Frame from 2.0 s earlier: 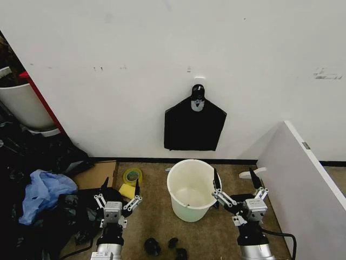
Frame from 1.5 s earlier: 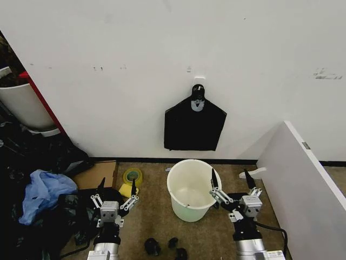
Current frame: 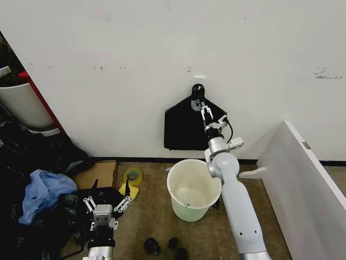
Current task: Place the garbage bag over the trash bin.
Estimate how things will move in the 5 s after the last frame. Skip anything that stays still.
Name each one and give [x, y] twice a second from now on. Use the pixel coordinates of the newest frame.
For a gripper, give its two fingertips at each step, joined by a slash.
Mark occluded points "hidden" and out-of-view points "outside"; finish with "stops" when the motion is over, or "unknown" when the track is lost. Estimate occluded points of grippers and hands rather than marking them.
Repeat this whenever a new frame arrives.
black garbage bag: [195, 123] [195, 123] [195, 123] [192, 126] [195, 133] [195, 133] [195, 131] stops
robot's left gripper: [98, 182]/[127, 182] [96, 181]/[125, 179] [96, 179]/[126, 178] [100, 178]/[129, 177] [104, 176]/[132, 176] [108, 173]/[136, 174] [135, 153]/[157, 160] [162, 128]/[180, 136] [169, 129]/[186, 136] [164, 127]/[181, 133] [174, 130]/[182, 134]
robot's right gripper: [202, 109]/[201, 100] [193, 103]/[193, 100] [198, 107]/[198, 107] [186, 145]/[186, 145] [177, 183]/[177, 183] [178, 190]/[178, 190] [205, 166]/[196, 167] [227, 169]/[207, 168] [231, 168]/[210, 165] [228, 167]/[208, 165] [226, 167]/[206, 165]

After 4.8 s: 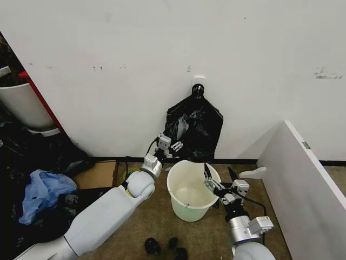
robot's left gripper: [171, 129]/[183, 134] [178, 130]/[181, 132] [171, 125]/[172, 126] [162, 124]/[164, 125] [157, 124]/[157, 124] [165, 130]/[172, 132] [174, 130]/[183, 133] [173, 129]/[173, 129] [169, 126]/[169, 126] stops
robot's right gripper: [227, 167]/[206, 165] [226, 166]/[206, 164] [227, 157]/[206, 158] [215, 122]/[195, 135] [190, 114]/[172, 129] [209, 124]/[190, 138] [215, 123]/[195, 137] [212, 124]/[193, 138] [198, 113]/[181, 129] [190, 114]/[177, 130] [193, 120]/[189, 126]

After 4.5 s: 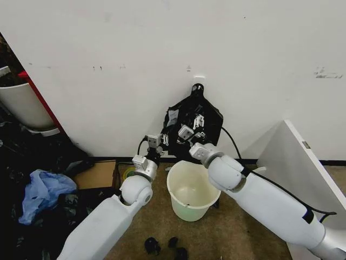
black garbage bag: [192, 129] [191, 129] [189, 131] [191, 135] [193, 146] [192, 159] [195, 162] [197, 169] [196, 177] [193, 185] [190, 193]
robot's left gripper: [168, 127]/[168, 127] [169, 126]/[169, 126] [167, 124]/[167, 124] [167, 130]/[167, 130] [173, 143]/[173, 143] [172, 153]/[172, 153] [187, 146]/[187, 146] [183, 165]/[183, 165] [175, 180]/[175, 180] [162, 189]/[162, 189] [158, 195]/[158, 195]
robot's right gripper: [190, 114]/[177, 130] [193, 120]/[189, 126] [195, 121]/[195, 122] [206, 133]/[206, 133] [214, 148]/[214, 148] [212, 154]/[212, 154] [225, 148]/[225, 148] [223, 173]/[223, 173] [214, 189]/[213, 189] [219, 207]/[219, 207] [216, 215]/[216, 215]

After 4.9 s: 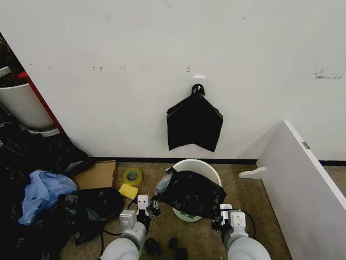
black garbage bag: [191, 193] [189, 195] [188, 196] [187, 193] [186, 195] [181, 192] [191, 195] [184, 194] [184, 194] [184, 197] [185, 197]
robot's left gripper: [159, 195]/[159, 195] [156, 193]/[156, 193] [156, 186]/[157, 186] [141, 186]/[151, 186] [129, 188]/[149, 189] [116, 184]/[135, 183] [121, 185]/[139, 184] [123, 184]/[142, 183] [133, 177]/[151, 175] [136, 178]/[154, 179] [138, 175]/[157, 180]
robot's right gripper: [217, 214]/[217, 214] [214, 213]/[214, 213] [214, 213]/[214, 213] [220, 217]/[209, 219] [232, 217]/[209, 222] [240, 213]/[217, 217] [264, 215]/[239, 218] [237, 215]/[214, 225] [209, 192]/[189, 207] [218, 175]/[197, 184] [202, 164]/[184, 177]

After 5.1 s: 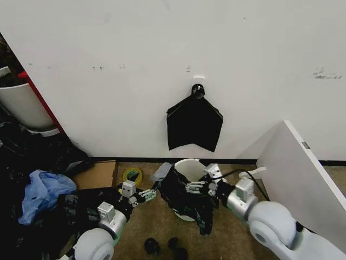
black garbage bag: [185, 197] [184, 197] [183, 194] [180, 192] [178, 190] [176, 193] [174, 196] [172, 198] [165, 196] [163, 199] [162, 202]
white trash bin: [194, 190] [194, 190] [194, 190] [194, 190] [193, 190] [193, 190] [192, 190] [191, 191] [185, 194] [184, 197] [183, 199]
robot's left gripper: [139, 175]/[158, 181] [139, 175]/[158, 181] [147, 183]/[159, 189] [141, 178]/[161, 186] [146, 188]/[166, 194] [146, 188]/[166, 195] [146, 189]/[166, 195] [144, 190]/[164, 196] [142, 190]/[162, 195] [139, 193]/[160, 195] [139, 197]/[160, 198]
robot's right gripper: [198, 162]/[180, 176] [181, 163]/[167, 180] [184, 142]/[166, 152] [196, 155]/[178, 166] [226, 167]/[211, 170] [222, 175]/[213, 176] [214, 176]/[212, 176] [213, 179]/[212, 179] [207, 187]/[207, 186] [207, 193]/[205, 192] [212, 199]/[200, 195]

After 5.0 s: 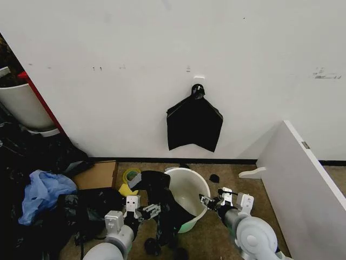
black garbage bag: [162, 202] [162, 203] [163, 203] [163, 202] [163, 197] [163, 192] [163, 189] [165, 191] [169, 189] [173, 188] [176, 186]
white trash bin: [183, 199] [183, 199] [183, 199] [183, 198] [184, 196] [186, 193] [188, 193] [190, 196] [186, 194] [182, 193] [178, 191]
robot's left gripper: [139, 197]/[160, 198] [145, 199]/[164, 197] [149, 201]/[167, 198] [155, 198]/[170, 196] [158, 198]/[164, 197] [160, 184]/[161, 184] [162, 178]/[163, 178] [164, 182]/[165, 182] [164, 183]/[165, 183] [158, 181]/[159, 181] [152, 179]/[153, 179]
robot's right gripper: [212, 199]/[200, 195] [215, 203]/[196, 198] [216, 207]/[197, 201] [214, 204]/[195, 199] [216, 202]/[196, 198] [223, 178]/[201, 182] [195, 185]/[176, 197] [182, 194]/[172, 200] [176, 194]/[175, 194] [196, 183]/[196, 183] [207, 183]/[205, 183]

